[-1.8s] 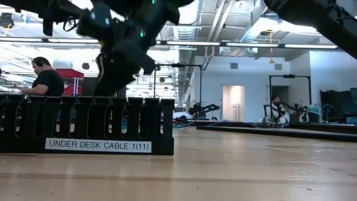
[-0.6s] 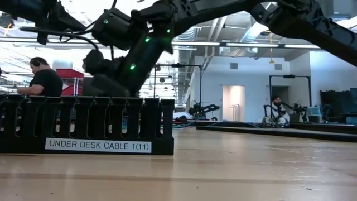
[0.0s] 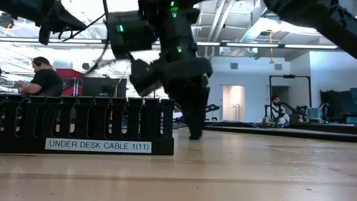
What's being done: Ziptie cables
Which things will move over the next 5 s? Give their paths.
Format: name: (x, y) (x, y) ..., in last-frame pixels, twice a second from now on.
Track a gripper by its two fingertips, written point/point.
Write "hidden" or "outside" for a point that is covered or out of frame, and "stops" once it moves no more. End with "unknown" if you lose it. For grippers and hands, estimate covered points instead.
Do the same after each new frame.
multicolored cable bundle: (165, 127) (161, 127) (159, 126) (159, 126) (160, 126) (166, 127) (179, 129) (190, 131) stops
right gripper: (192, 138)/(197, 139) (113, 105)/(117, 107) (79, 107)/(84, 110) (82, 122)/(89, 125) (91, 127)/(96, 129) (113, 121)/(117, 122) (152, 102)/(156, 103) (185, 90)/(190, 90) (195, 104)/(205, 103) (204, 119)/(219, 116) (206, 132)/(224, 129)

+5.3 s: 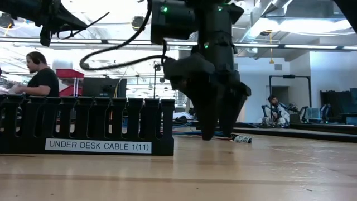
multicolored cable bundle: (190, 131) (189, 131) (170, 123) (174, 116) (185, 109) (190, 109) (201, 110) (215, 110) (221, 111) (224, 114) (220, 114)
black zip tie: (76, 30) (76, 30) (76, 31) (86, 42) (99, 36) (117, 20) (156, 37) (196, 51) (203, 86) (196, 81) (189, 71)
left gripper: (88, 26)/(88, 27) (87, 26)/(87, 28) (87, 27)/(87, 28) (96, 39)/(95, 42) (107, 34)/(107, 36) (125, 15)/(125, 17) (164, 32)/(163, 34) (202, 46)/(202, 48) (210, 80)/(209, 82) (202, 75)/(201, 77) (194, 65)/(194, 67)
right gripper: (206, 140)/(226, 136) (215, 141)/(223, 139) (151, 118)/(154, 118) (163, 97)/(166, 97) (184, 78)/(186, 78) (189, 76)/(190, 79) (203, 70)/(204, 73) (221, 65)/(222, 67) (225, 70)/(226, 73) (224, 80)/(225, 83) (212, 85)/(213, 88)

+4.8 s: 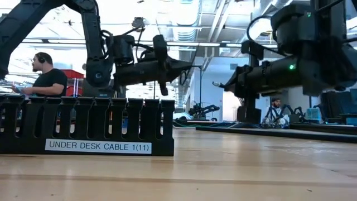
multicolored cable bundle: (224, 114) (213, 113) (209, 114) (204, 115) (203, 116) (203, 117) (203, 118) (203, 119) (204, 119) (206, 117) (204, 121)
black zip tie: (188, 70) (190, 71) (192, 75) (194, 78) (194, 82) (193, 86) (193, 90) (192, 91) (194, 91) (195, 84) (199, 94)
left gripper: (193, 64)/(192, 66) (196, 66)/(195, 69) (200, 67)/(199, 69) (204, 68)/(203, 70) (204, 71)/(204, 73) (204, 74)/(203, 76) (203, 77)/(203, 80) (203, 79)/(202, 81) (204, 79)/(203, 81) (204, 69)/(203, 71) (207, 86)/(206, 88)
right gripper: (223, 86)/(224, 89) (196, 84)/(197, 86) (191, 88)/(192, 93) (186, 93)/(186, 101) (183, 93)/(186, 103) (182, 91)/(187, 104) (180, 90)/(188, 104) (165, 90)/(172, 106) (186, 83)/(190, 91) (191, 74)/(194, 77) (192, 76)/(195, 78)

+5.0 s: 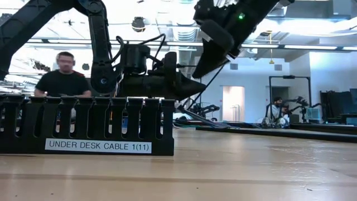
black zip tie: (199, 94) (200, 94) (200, 94) (200, 94) (198, 95) (196, 96) (193, 97) stops
left gripper: (207, 86)/(206, 88) (208, 88)/(207, 90) (208, 87)/(207, 90) (207, 87)/(207, 89) (206, 88)/(206, 90) (204, 87)/(204, 89) (202, 87)/(201, 89) (201, 86)/(200, 88) stops
right gripper: (192, 76)/(195, 78) (175, 99)/(178, 101) (174, 99)/(178, 101) (174, 102)/(177, 104) (172, 108)/(176, 111) (176, 110)/(180, 112) (180, 112)/(184, 114) (180, 116)/(184, 118) (181, 119)/(186, 121) (184, 124)/(189, 126) (183, 115)/(187, 117)

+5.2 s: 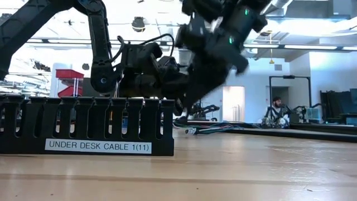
black zip tie: (192, 97) (201, 108) (199, 105) (196, 101) (193, 98) (185, 86) (177, 73) (169, 60) (174, 55) hidden hidden
left gripper: (200, 86)/(199, 88) (206, 106)/(205, 108) (203, 103)/(202, 105) (200, 99)/(199, 102) (197, 96)/(196, 98) (190, 82)/(189, 84) (183, 68)/(183, 70) (176, 54)/(176, 56) (180, 50)/(179, 52) (176, 64)/(175, 65) (169, 104)/(167, 105)
right gripper: (182, 106)/(186, 108) (210, 75)/(213, 77) (215, 84)/(218, 86) (220, 93)/(223, 95) (225, 102)/(229, 104) (207, 87)/(214, 92) (190, 71)/(199, 80) (172, 56)/(184, 69) (176, 62)/(185, 71) (195, 83)/(199, 85) (217, 99)/(224, 101)

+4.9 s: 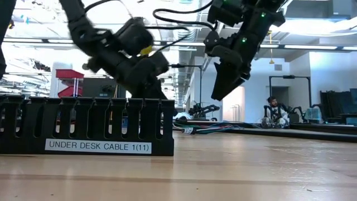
left gripper: (169, 104)/(167, 106) (169, 103)/(165, 104) (170, 110)/(161, 110) (167, 128)/(155, 129) (172, 129)/(159, 130) (177, 129)/(164, 130) (169, 129)/(163, 130) (144, 128)/(142, 128) (133, 115)/(131, 115) (131, 103)/(129, 103) (129, 102)/(127, 102)
right gripper: (212, 98)/(219, 100) (236, 100)/(241, 102) (249, 97)/(254, 98) (255, 96)/(261, 97) (261, 95)/(267, 96) (268, 95)/(273, 96) (263, 92)/(268, 92) (224, 81)/(232, 84) (204, 94)/(215, 100) (195, 122)/(208, 127) (192, 126)/(205, 128)

